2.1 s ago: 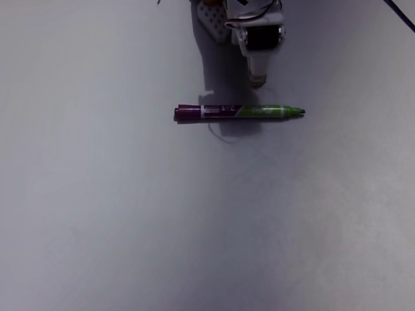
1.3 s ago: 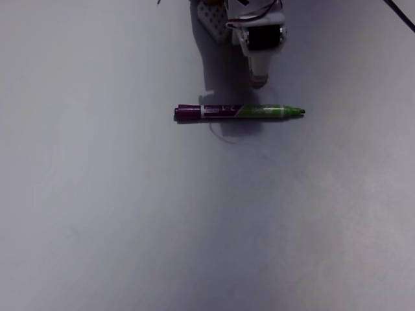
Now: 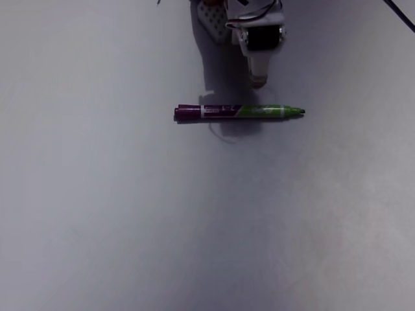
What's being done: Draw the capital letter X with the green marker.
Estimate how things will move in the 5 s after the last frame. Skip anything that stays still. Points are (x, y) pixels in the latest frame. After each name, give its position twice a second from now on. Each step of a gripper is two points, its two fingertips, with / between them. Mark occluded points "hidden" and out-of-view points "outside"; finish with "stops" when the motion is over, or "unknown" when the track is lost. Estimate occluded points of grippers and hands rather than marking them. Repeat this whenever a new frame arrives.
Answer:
green and purple marker: (239, 112) (219, 220) hidden hidden hidden hidden hidden hidden hidden hidden hidden
white robot gripper: (258, 89)/(257, 84) (253, 131)/(253, 124) (230, 186)/(225, 172) (203, 243)/(192, 221) (176, 300)/(159, 271) (144, 310)/(137, 296) outside outside outside outside outside

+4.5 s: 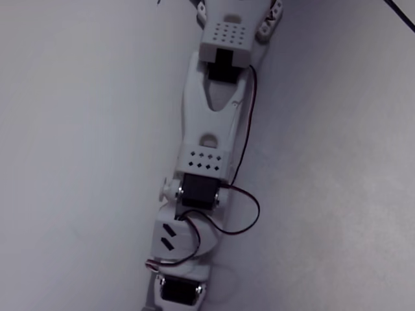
green and purple marker: hidden hidden hidden hidden hidden hidden hidden hidden hidden (156, 310) (147, 233)

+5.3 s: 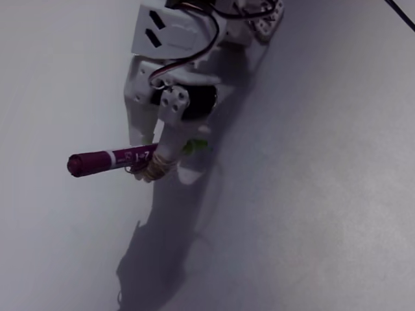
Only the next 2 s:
green and purple marker: (138, 155) (131, 76) (136, 133) (97, 156) (84, 189)
white robot gripper: (147, 181)/(137, 178) (143, 106)/(132, 104) (143, 154)/(134, 151) (90, 187)/(79, 186) (79, 219)/(68, 217)

